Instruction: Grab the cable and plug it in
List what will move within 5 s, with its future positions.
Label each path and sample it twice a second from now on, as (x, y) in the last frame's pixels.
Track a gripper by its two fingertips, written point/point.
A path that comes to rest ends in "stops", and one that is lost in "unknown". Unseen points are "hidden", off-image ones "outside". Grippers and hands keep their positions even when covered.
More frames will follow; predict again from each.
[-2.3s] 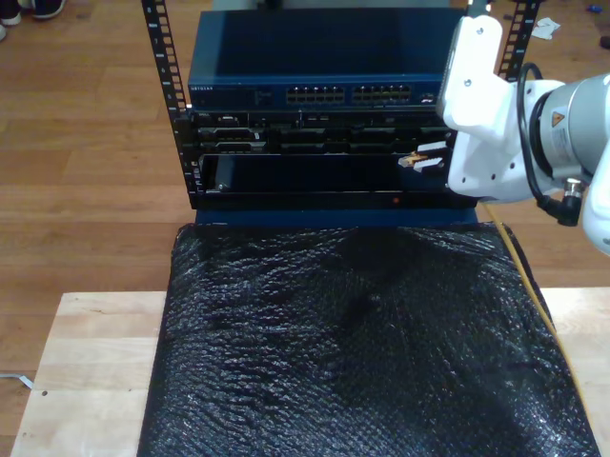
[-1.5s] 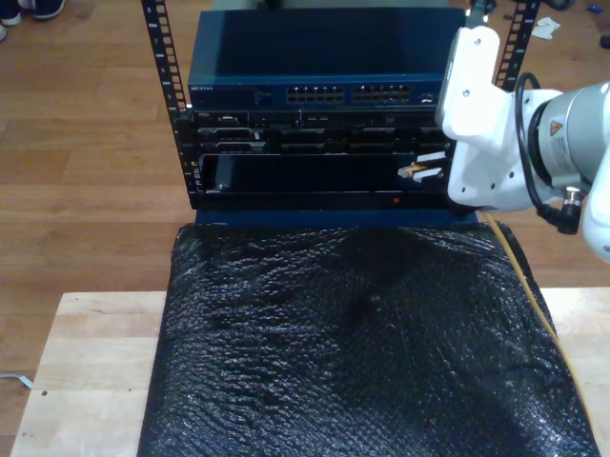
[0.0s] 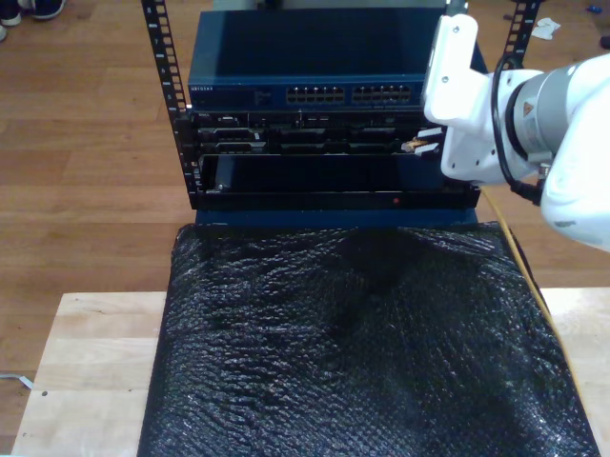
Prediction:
yellow ethernet cable: (516, 255) (518, 253) (513, 264) (511, 264) (513, 258) (504, 251) (494, 246) (498, 239) (507, 235) (507, 235) (508, 240)
robot's right gripper: (433, 150)/(435, 142) (433, 140)/(434, 132) (414, 149)/(415, 142) (420, 146)/(421, 140) (433, 130)/(434, 124) (415, 110)/(415, 104) (391, 106)/(390, 100) (413, 90)/(413, 83) (420, 88)/(420, 81) (421, 88)/(422, 82) (426, 104)/(427, 98)

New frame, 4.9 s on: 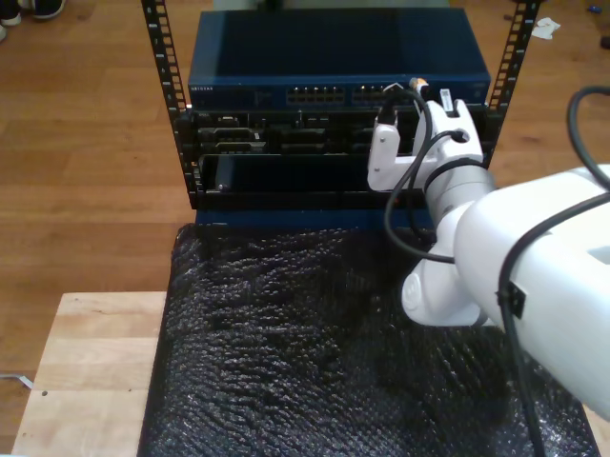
yellow ethernet cable: (508, 240) (507, 243) (503, 247) (502, 245) (501, 245) (501, 247) (499, 243) stops
robot's right gripper: (428, 100)/(429, 94) (426, 109)/(427, 104) (421, 114)/(422, 109) (421, 107)/(422, 102) (417, 116)/(417, 111) (418, 115)/(419, 110) (414, 109)/(415, 104) (413, 112)/(414, 107) stops

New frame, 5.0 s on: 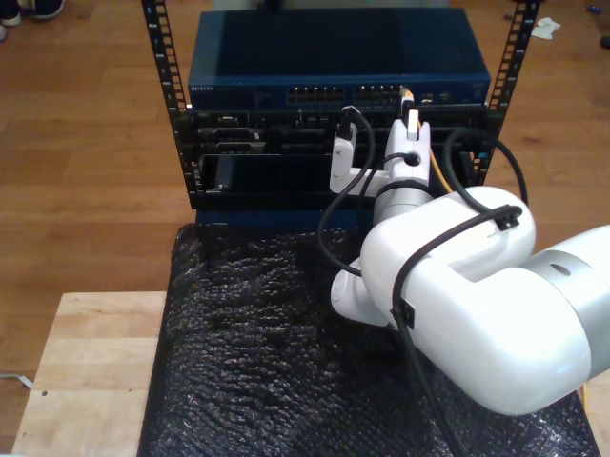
robot's right gripper: (410, 113)/(411, 108) (412, 110)/(413, 105) (408, 109)/(409, 104) (406, 107)/(407, 102) (410, 118)/(413, 107) (417, 124)/(421, 100) (421, 129)/(430, 89) (500, 139)/(507, 88) outside outside outside

